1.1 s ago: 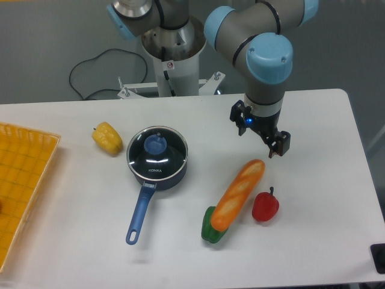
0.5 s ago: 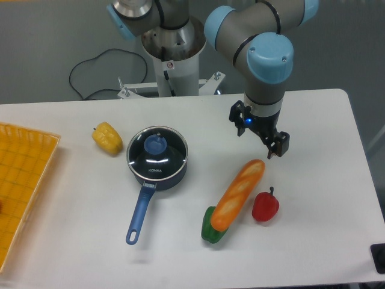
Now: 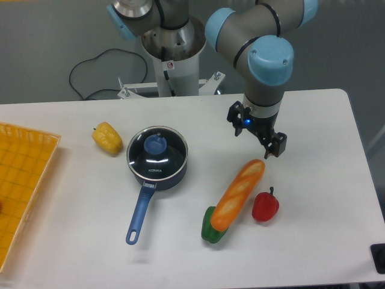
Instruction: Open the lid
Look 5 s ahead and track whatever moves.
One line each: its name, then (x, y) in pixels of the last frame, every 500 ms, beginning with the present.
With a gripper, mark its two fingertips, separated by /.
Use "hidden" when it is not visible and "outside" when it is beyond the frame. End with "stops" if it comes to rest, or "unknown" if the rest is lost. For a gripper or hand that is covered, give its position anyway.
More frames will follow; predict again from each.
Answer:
gripper: (268, 154)/(241, 134) (256, 159)/(228, 139) (248, 159)/(220, 140) (228, 155)/(202, 135) (208, 153)/(180, 136) (192, 152)/(164, 138) (184, 153)/(157, 138) (172, 154)/(146, 139) (171, 154)/(144, 138) stops

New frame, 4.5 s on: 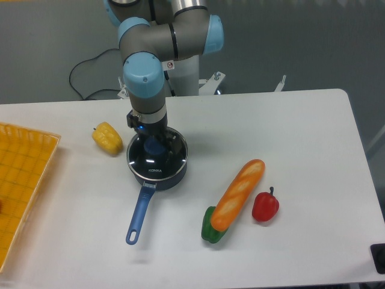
glass pot lid with blue knob: (157, 153) (157, 153) (157, 153) (157, 153) (157, 153) (157, 153) (157, 153) (158, 153) (159, 154) (163, 156) (170, 158)
gripper: (170, 153)/(144, 138) (170, 153)/(144, 138) (170, 154)/(144, 138) (169, 154)/(144, 139) (169, 153)/(144, 138) (168, 154)/(143, 138) (167, 153)/(146, 141) (165, 153)/(150, 143) (166, 152)/(151, 143) (170, 156)/(156, 146) (177, 157)/(164, 145)

